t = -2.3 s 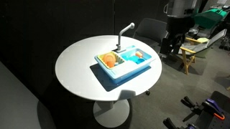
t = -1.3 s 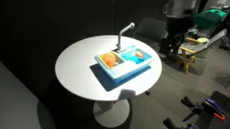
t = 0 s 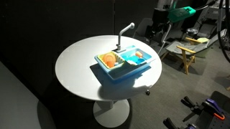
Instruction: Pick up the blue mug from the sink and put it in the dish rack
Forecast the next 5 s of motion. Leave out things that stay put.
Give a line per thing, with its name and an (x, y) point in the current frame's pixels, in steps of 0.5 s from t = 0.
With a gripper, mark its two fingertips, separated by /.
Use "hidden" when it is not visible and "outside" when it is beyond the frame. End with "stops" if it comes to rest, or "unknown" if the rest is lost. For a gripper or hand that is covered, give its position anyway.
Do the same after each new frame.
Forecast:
gripper: (159, 40)/(149, 45) (154, 40)/(145, 44) (149, 43)/(140, 48) (146, 46)/(138, 51) (143, 50)/(134, 53) (142, 50)/(132, 53) (141, 53)/(130, 56) (142, 55)/(131, 57) (144, 58)/(133, 60) (145, 59)/(135, 61) (145, 59)/(135, 62)

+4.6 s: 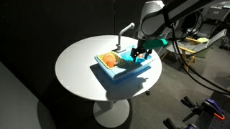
blue mug: (141, 62) (141, 62) (141, 62) (141, 62) (141, 62) (140, 61) (140, 61) (140, 60) (144, 57) (147, 55) (147, 51)
gripper: (145, 59)/(135, 61) (145, 59)/(135, 62) (145, 60)/(135, 64) (144, 61)/(135, 65) (141, 62)/(136, 64) (138, 62)/(138, 63) (137, 62)/(137, 63) (137, 60)/(137, 61) (141, 58)/(140, 58) (144, 56)/(144, 56) (144, 53)/(143, 53)

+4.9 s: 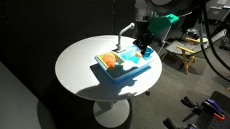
blue mug: (147, 52) (145, 47) (138, 46) (129, 47) (123, 49) (118, 51) (115, 53) (116, 56) (118, 60) stops
gripper: (144, 53)/(143, 54) (141, 48)/(141, 49) (136, 48)/(135, 48) (126, 48)/(126, 49) (118, 48)/(118, 49) (114, 52)/(114, 53) (113, 55)/(112, 55) (114, 54)/(113, 55) (116, 52)/(112, 56) (119, 49)/(111, 56) (124, 50)/(115, 57)

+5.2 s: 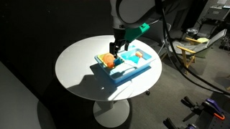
gripper: (126, 50)/(117, 57) (133, 50)/(122, 57) (139, 47)/(127, 55) (145, 46)/(132, 54) (151, 46)/(138, 52) (160, 43)/(147, 48) (165, 41)/(151, 46) (169, 39)/(155, 44) (172, 38)/(158, 43) stops

